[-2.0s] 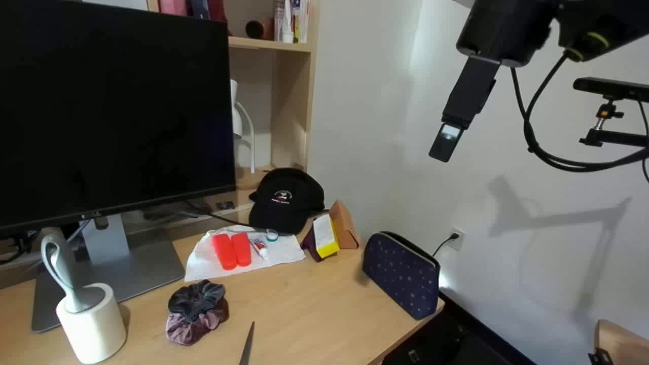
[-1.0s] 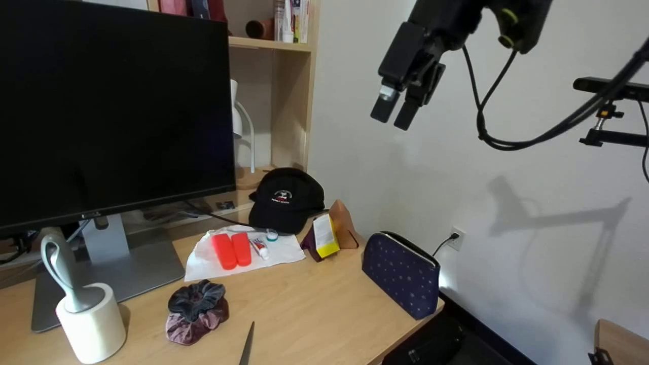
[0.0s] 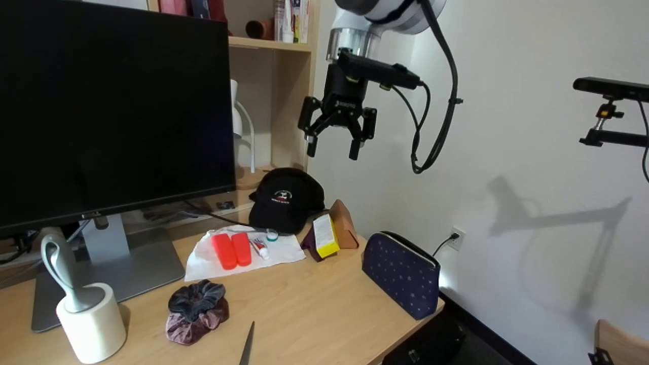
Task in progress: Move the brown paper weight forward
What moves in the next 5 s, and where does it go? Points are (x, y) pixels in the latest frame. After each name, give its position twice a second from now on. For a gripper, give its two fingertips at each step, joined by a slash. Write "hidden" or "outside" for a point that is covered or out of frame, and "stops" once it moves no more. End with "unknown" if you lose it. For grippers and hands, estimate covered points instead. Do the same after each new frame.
gripper: (352, 159)/(313, 156) (352, 165)/(313, 163) (353, 170)/(315, 168) (362, 187)/(327, 186) (363, 198)/(331, 196) (366, 207)/(335, 206) (361, 208)/(330, 205) (357, 206)/(327, 203) (353, 216)/(326, 212) (351, 222)/(326, 219) (348, 220)/(331, 218)

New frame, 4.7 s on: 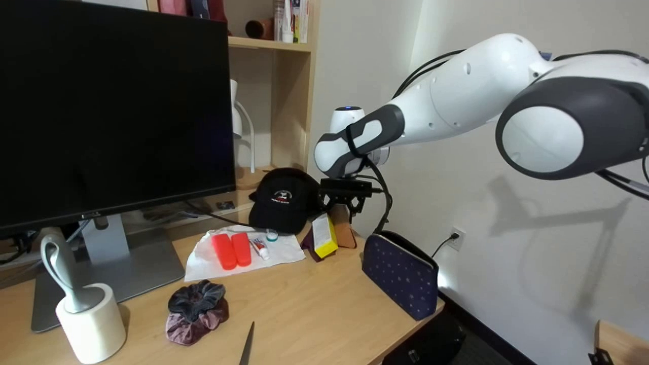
brown triangular paper weight: (342, 225) (343, 217) (349, 201) (353, 189) (350, 194) (346, 204) (337, 240) (339, 285) (351, 289) (363, 293) (371, 295)
white and yellow box: (324, 236) (325, 235) (328, 237) (331, 238) (331, 238) (331, 238) (332, 239) (332, 241) (321, 247) (311, 253) (304, 257)
gripper: (349, 222)/(330, 220) (348, 213)/(332, 212) (355, 191)/(339, 190) (350, 185)/(333, 186) (345, 189)/(327, 193) (341, 195)/(323, 199) (327, 227)/(308, 236) (337, 267)/(317, 274) (344, 273)/(323, 280) (359, 274)/(339, 283) (367, 275)/(348, 285)

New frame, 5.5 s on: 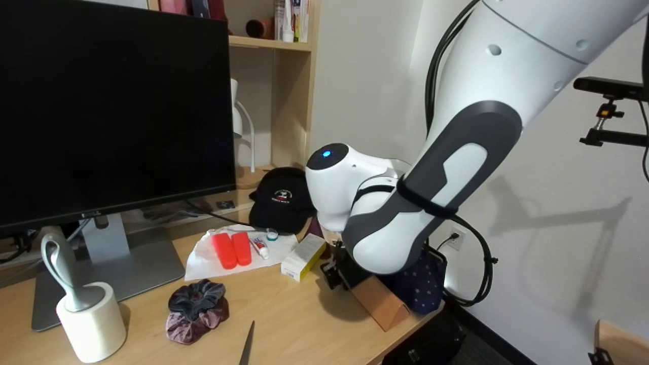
gripper: (369, 272)/(346, 287) (364, 271)/(333, 292) (353, 255)/(320, 272) (354, 230)/(320, 245) (342, 239)/(309, 262) (342, 246)/(308, 269) (336, 278)/(302, 299) (336, 288)/(302, 307) (339, 289)/(304, 307) (342, 286)/(308, 303) (344, 285)/(310, 301)

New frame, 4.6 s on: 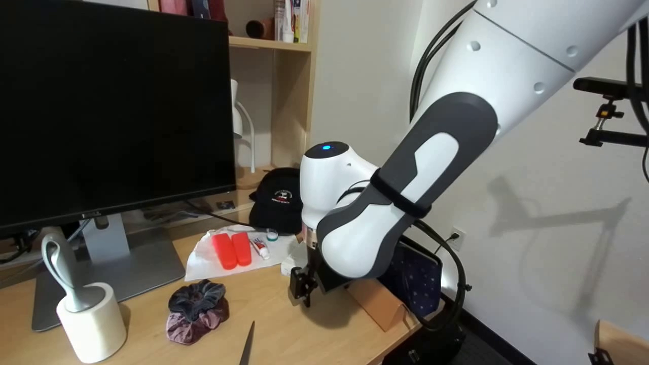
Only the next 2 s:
gripper: (343, 286)/(308, 302) (344, 284)/(310, 302) (317, 269)/(282, 294) (333, 212)/(298, 236) (352, 201)/(317, 222)

